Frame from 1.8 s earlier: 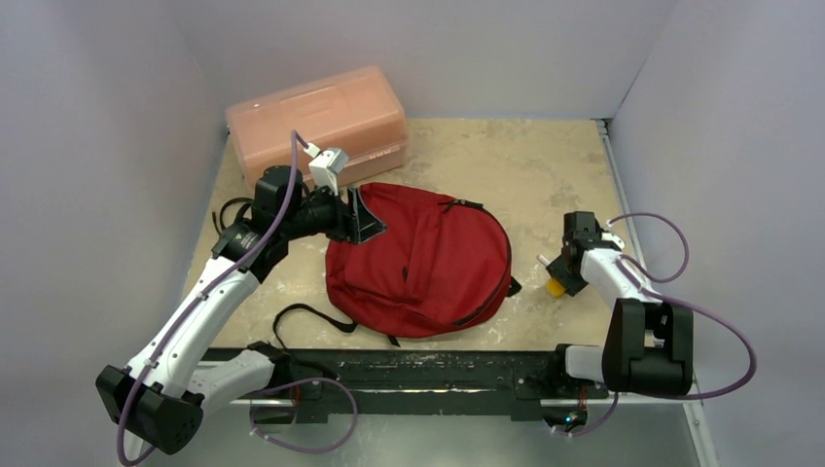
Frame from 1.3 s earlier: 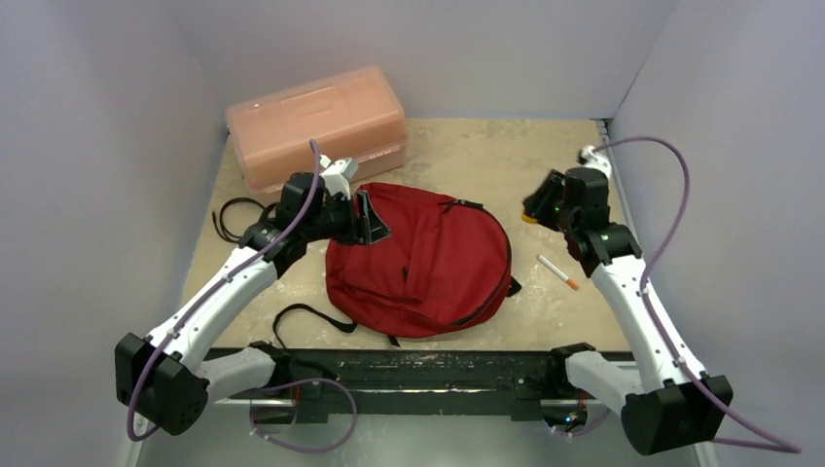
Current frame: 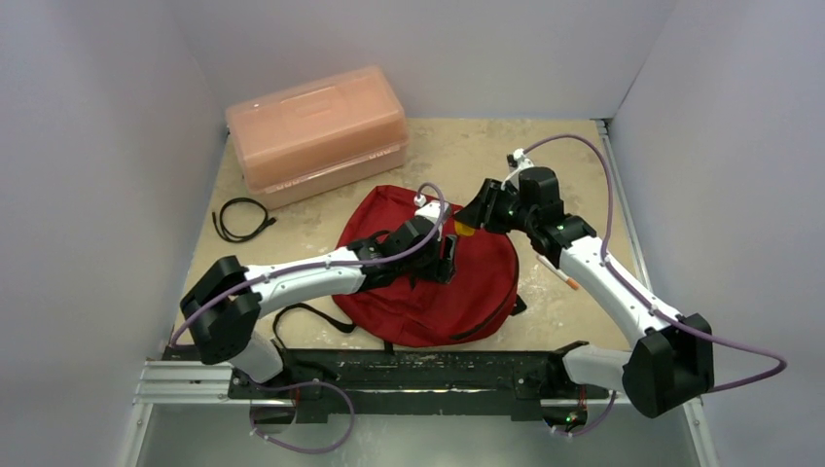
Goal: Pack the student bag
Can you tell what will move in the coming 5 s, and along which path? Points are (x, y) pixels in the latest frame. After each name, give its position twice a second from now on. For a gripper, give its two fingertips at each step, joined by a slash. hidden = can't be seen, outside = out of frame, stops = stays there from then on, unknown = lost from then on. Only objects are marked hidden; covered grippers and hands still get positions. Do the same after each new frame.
small yellow object: (465, 227) (464, 233) (466, 235) (451, 251) (455, 251) (457, 249) (447, 251) (427, 254) hidden hidden hidden
robot's left gripper: (432, 263)/(453, 269) (404, 233)/(426, 242) (413, 236)/(437, 247) (411, 235)/(411, 235) (409, 236)/(426, 242) (416, 239)/(435, 246) (414, 230)/(414, 230) (413, 234)/(413, 234) stops
robot's right gripper: (459, 216)/(470, 218) (457, 222)/(469, 225) (459, 223)/(471, 226) (445, 241)/(455, 243) (448, 240)/(458, 243) (451, 239)/(462, 242) (443, 241)/(453, 244) (413, 246)/(422, 248) (397, 246)/(413, 246) (409, 257)/(418, 255) (422, 246)/(426, 245)

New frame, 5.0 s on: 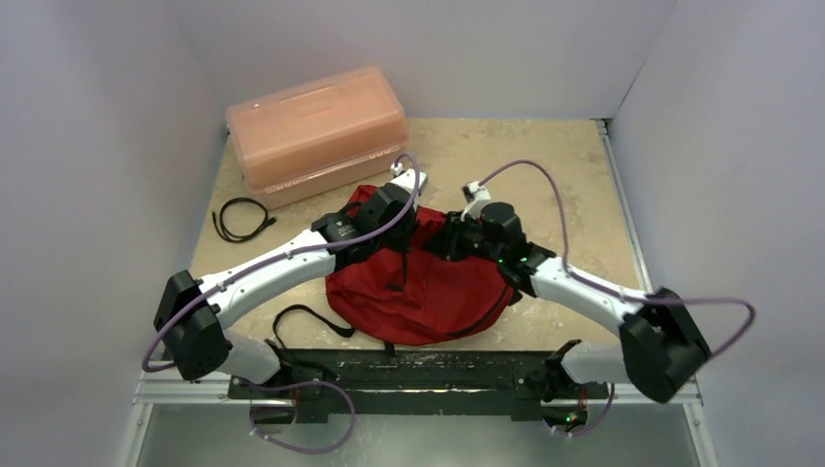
white marker with orange cap: hidden (558, 272) (558, 272) (553, 282) (549, 289) (548, 287) (549, 283) (559, 273) (558, 272) (558, 270) (558, 265)
robot's left gripper: (409, 234)/(409, 234) (411, 238)/(411, 238) (416, 242)/(416, 242) (417, 242)/(417, 242) stops
robot's right gripper: (423, 245)/(427, 245) (511, 222)/(540, 240) (532, 237)/(558, 260) (526, 251)/(550, 276) (540, 253)/(562, 282) (551, 261)/(562, 292) (553, 268)/(558, 286) (559, 249)/(571, 274) (563, 252)/(576, 282) (565, 265)/(569, 277) (567, 262)/(567, 262)

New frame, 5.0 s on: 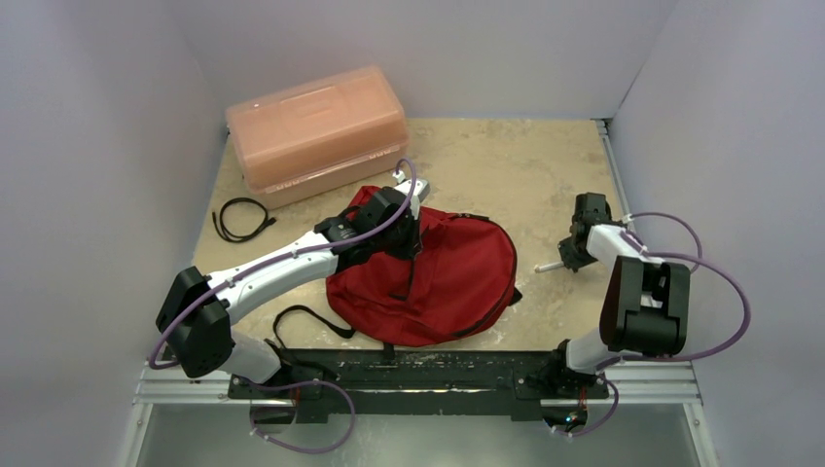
white marker with orange cap: (558, 264) (522, 217) (450, 232) (419, 257) (411, 261) (411, 263) (410, 263) (405, 259) hidden (396, 253) (398, 261)
robot's right gripper: (567, 262)/(567, 262) (533, 208)/(533, 208) (452, 221)/(452, 221) (418, 249)/(418, 249) (409, 252)/(411, 252) (405, 248)/(407, 249) (415, 270)/(424, 266) (408, 268)/(410, 267) (400, 249)/(400, 249) (389, 257)/(392, 257) (401, 266)/(407, 265)

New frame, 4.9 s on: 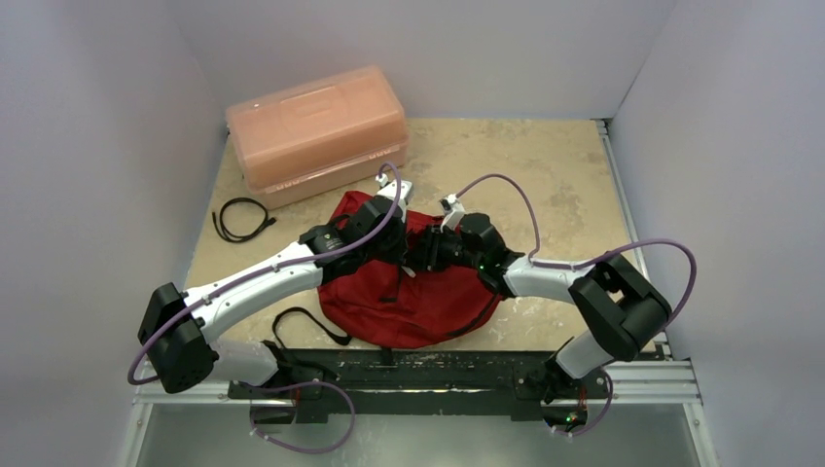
robot's left gripper: (405, 247)/(405, 247) (406, 247)/(406, 247) (399, 243)/(399, 243) (398, 244)/(399, 244) (360, 242)/(390, 249) (337, 272)/(355, 271) (348, 276)/(366, 273) (349, 280)/(366, 277) (348, 283)/(364, 275) (358, 310)/(373, 292) (374, 305)/(374, 304)
robot's right gripper: (400, 261)/(405, 260) (400, 268)/(400, 268) (377, 261)/(377, 261) (387, 271)/(398, 267) (423, 276)/(442, 269) (385, 301)/(387, 284) (385, 313)/(383, 293) (386, 300)/(386, 292) (386, 293)/(386, 293) (391, 281)/(391, 281) (388, 282)/(388, 282)

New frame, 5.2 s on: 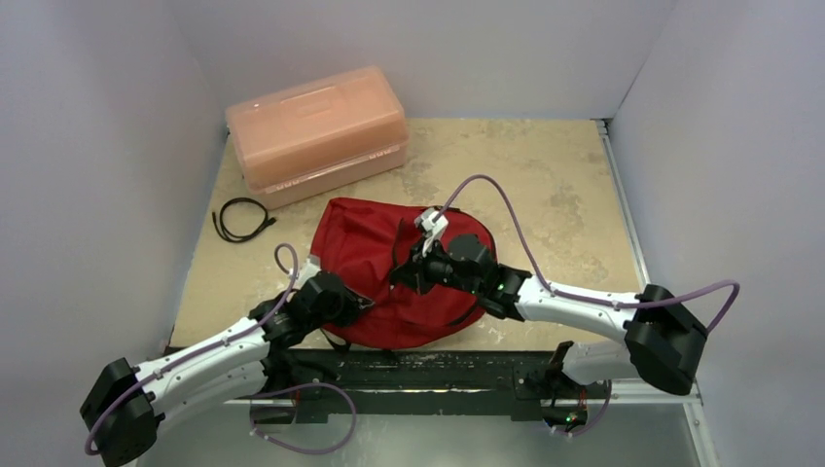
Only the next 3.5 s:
robot's left gripper: (370, 302)/(370, 302) (367, 295)/(374, 292) (384, 289)/(401, 294) (387, 274)/(401, 277) (393, 274)/(393, 274) (385, 301)/(385, 301) (381, 309)/(381, 309) (364, 268)/(389, 274)
robot's right gripper: (392, 273)/(392, 273) (390, 245)/(390, 245) (390, 251)/(390, 251) (388, 254)/(388, 254) (388, 252)/(388, 252) (396, 215)/(396, 215) (397, 196)/(397, 196) (436, 177)/(468, 172)

